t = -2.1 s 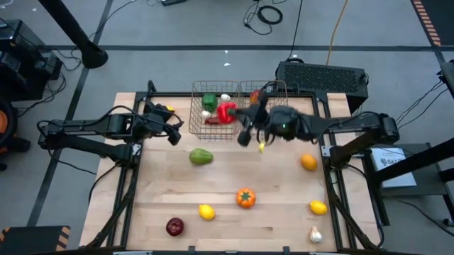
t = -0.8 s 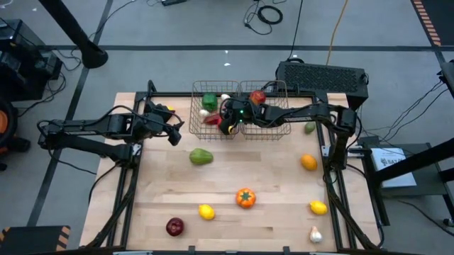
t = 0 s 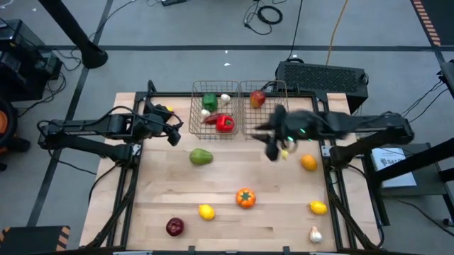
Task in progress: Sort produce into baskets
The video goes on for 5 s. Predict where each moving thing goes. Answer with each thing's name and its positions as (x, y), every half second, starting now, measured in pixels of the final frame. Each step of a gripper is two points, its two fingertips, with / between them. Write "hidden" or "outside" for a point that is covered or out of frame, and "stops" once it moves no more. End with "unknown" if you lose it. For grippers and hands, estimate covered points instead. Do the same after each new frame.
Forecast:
robot's left gripper: (174, 113)/(183, 123) (183, 114)/(192, 125) (185, 116)/(193, 127) (186, 120)/(193, 132) (187, 123)/(193, 135) (188, 122)/(194, 135) (188, 123)/(194, 135) (188, 123)/(194, 135) (188, 123)/(194, 135) (188, 123)/(194, 136) (180, 123)/(187, 135)
robot's right gripper: (251, 135)/(253, 129) (278, 175)/(280, 169) (296, 211)/(300, 207) (309, 232)/(317, 227) (305, 247)/(321, 239) (310, 238)/(325, 231) (310, 237)/(325, 231) (310, 238)/(321, 232) (309, 243)/(318, 238) (293, 239)/(302, 233) (247, 185)/(252, 176)

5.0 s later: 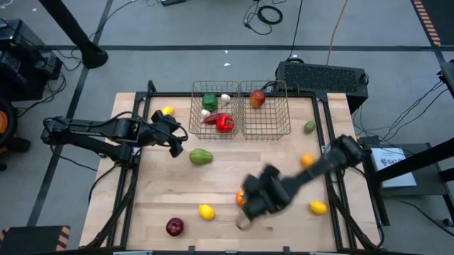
robot's left gripper: (180, 124)/(187, 136) (168, 119)/(177, 130) (162, 110)/(172, 121) (168, 104)/(178, 115) (168, 100)/(178, 112) (179, 107)/(187, 119) (203, 141)/(205, 154) (203, 148)/(204, 162) (189, 157)/(190, 170) (185, 170)/(186, 184) (179, 155)/(181, 168)
robot's right gripper: (250, 190)/(256, 181) (222, 117)/(226, 108) (221, 107)/(225, 99) (221, 115)/(225, 105) (222, 124)/(226, 113) (245, 161)/(247, 151) (244, 184)/(245, 174) (240, 180)/(242, 170) (224, 175)/(225, 165) (210, 169)/(212, 156) (208, 163)/(210, 150)

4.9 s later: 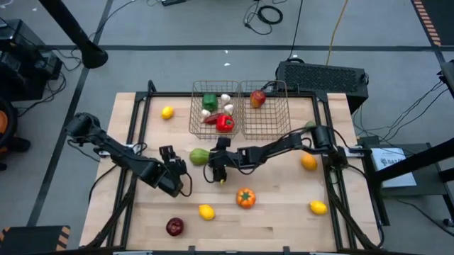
light green chayote: (201, 157) (201, 157) (201, 157) (200, 157) (200, 157) (199, 157) (201, 155) (206, 137) (212, 114) (213, 118) (211, 123)
robot's left gripper: (179, 157)/(181, 170) (185, 155)/(186, 168) (187, 159)/(188, 172) (188, 158)/(190, 171) (188, 157)/(191, 170) (185, 157)/(187, 170) (181, 154)/(184, 168) (179, 148)/(183, 162) (179, 147)/(182, 161) (178, 148)/(181, 162) (183, 140)/(187, 154)
robot's right gripper: (208, 164)/(210, 151) (208, 165)/(209, 151) (207, 163)/(209, 150) (204, 164)/(206, 151) (205, 162)/(206, 153) (206, 162)/(207, 153) (207, 164)/(207, 154) (213, 142)/(215, 131) (217, 123)/(220, 113) (219, 128)/(222, 118) (220, 129)/(223, 118)

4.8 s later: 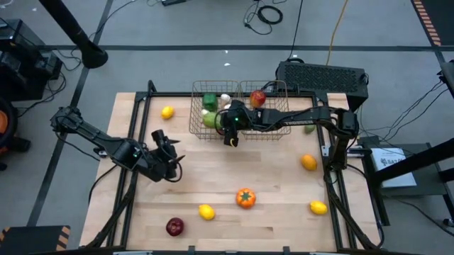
light green chayote: (214, 120) (208, 126) stops
yellow lemon: (167, 113) (167, 113) (167, 113) hidden hidden (167, 113) (167, 113) (167, 113) (169, 112) (172, 111) (180, 121)
robot's left gripper: (180, 142)/(185, 155) (183, 140)/(188, 153) (171, 108)/(182, 118) (162, 101)/(173, 108) (164, 103)/(175, 110) (163, 107)/(174, 115) (163, 106)/(174, 115) (163, 108)/(172, 115) (163, 111)/(171, 118) (163, 113)/(169, 118) (179, 118)/(182, 125)
robot's right gripper: (220, 129)/(222, 118) (221, 130)/(224, 118) (240, 155)/(241, 140) (245, 167)/(245, 151) (245, 168)/(245, 152) (245, 167)/(245, 151) (245, 166)/(245, 150) (244, 166)/(244, 149) (244, 166)/(244, 149) (244, 166)/(244, 149) (236, 167)/(235, 151)

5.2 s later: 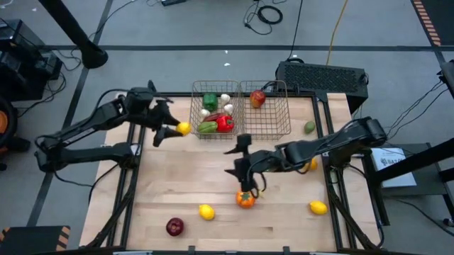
yellow lemon: (183, 128) (189, 144) (193, 157) (196, 158) (199, 159) (203, 158) (207, 157) (219, 149) hidden hidden hidden
robot's left gripper: (182, 126)/(182, 134) (189, 144)/(186, 154) (194, 155)/(190, 165) (198, 154)/(194, 164) (200, 154)/(196, 164) (200, 154)/(197, 164) (201, 149)/(198, 162) (187, 125)/(189, 142) (187, 127)/(189, 144) (190, 129)/(192, 145) (192, 139)/(194, 154)
robot's right gripper: (225, 169)/(224, 153) (204, 165)/(200, 148) (199, 165)/(193, 149) (199, 167)/(193, 151) (201, 165)/(196, 154) (201, 163)/(197, 153) (202, 163)/(198, 153) (219, 155)/(216, 145) (257, 110)/(259, 99) (265, 97)/(269, 88) (260, 107)/(265, 95)

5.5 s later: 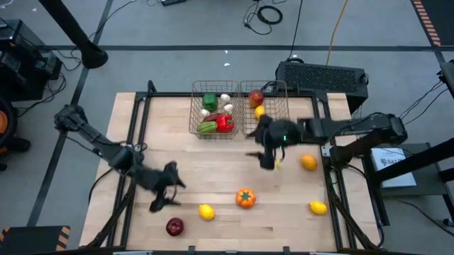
robot's left gripper: (186, 188)/(180, 206) (176, 215)/(168, 229) (174, 221)/(170, 228) (176, 223)/(172, 229) (175, 224)/(171, 230) (176, 223)/(171, 229) (175, 222)/(172, 228) (177, 223)/(173, 229) (175, 226)/(174, 228) stops
robot's right gripper: (245, 152)/(246, 137) (242, 168)/(240, 150) (235, 171)/(234, 154) (228, 178)/(227, 161) stops

